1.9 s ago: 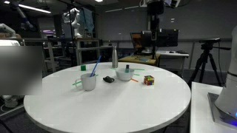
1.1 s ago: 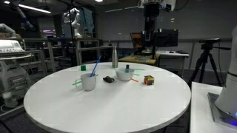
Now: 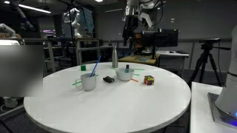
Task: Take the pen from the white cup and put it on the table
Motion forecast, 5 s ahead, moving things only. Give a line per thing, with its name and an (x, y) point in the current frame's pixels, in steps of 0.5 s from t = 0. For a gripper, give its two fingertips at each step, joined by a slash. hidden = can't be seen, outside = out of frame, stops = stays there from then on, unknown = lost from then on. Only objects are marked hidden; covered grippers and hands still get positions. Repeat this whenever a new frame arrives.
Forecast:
gripper: (130, 49)/(125, 48) (120, 54)/(116, 51) (113, 59)/(108, 56) (108, 62)/(102, 60) (104, 63)/(96, 61) (103, 66)/(95, 64) (103, 67)/(95, 65) (103, 67)/(94, 65) (102, 67)/(94, 65) (101, 68)/(93, 66) (102, 69)/(93, 67)

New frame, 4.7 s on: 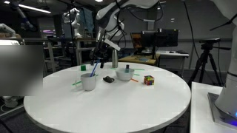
black and grey marker pen: (90, 81) (90, 81) (90, 81) (90, 81) (90, 81) (90, 81) (89, 81) (89, 81) (89, 80) (88, 72) (90, 68)
blue straw: (93, 72) (93, 72) (93, 72) (92, 72) (92, 72) (91, 72) (91, 72) (91, 72) (90, 72) (83, 72) (80, 72)
gripper: (101, 68)/(93, 66) (102, 70)/(94, 68) (102, 70)/(94, 68) (101, 70)/(92, 68) (99, 71)/(91, 69) (98, 72)/(90, 70) (95, 73)/(92, 72) (93, 72)/(92, 72) (93, 72)/(92, 72) (91, 66)/(90, 66) (90, 60)/(89, 60)

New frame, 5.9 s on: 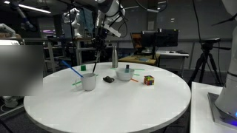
black and grey marker pen: (96, 64) (104, 65) (114, 68) (127, 71) (137, 73) (136, 76) (134, 76) (132, 77) (131, 80) (131, 83) (132, 85)
gripper: (98, 57)/(96, 57) (105, 57)/(104, 57) (113, 60)/(112, 60) (125, 64)/(124, 63) (133, 65)/(132, 65) (132, 69)/(131, 68) (130, 69)/(129, 69) (128, 71)/(127, 71) (127, 74)/(126, 74) (127, 78)/(126, 78) (128, 79)/(127, 79)

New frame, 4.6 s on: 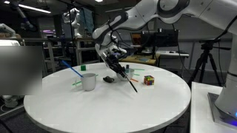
black and grey marker pen: (131, 84) (132, 85) (134, 87) (135, 88) (135, 88) (135, 89) (134, 91) (131, 94) (128, 97) (126, 99) (126, 99)
gripper: (127, 78)/(126, 78) (128, 79)/(127, 79) (129, 81)/(128, 81) (129, 81)/(128, 81) (129, 81)/(128, 81) (129, 82)/(128, 82) (130, 83)/(129, 83) (131, 82)/(126, 82) (129, 78)/(121, 78) (123, 65)/(115, 66) (117, 53)/(109, 54)

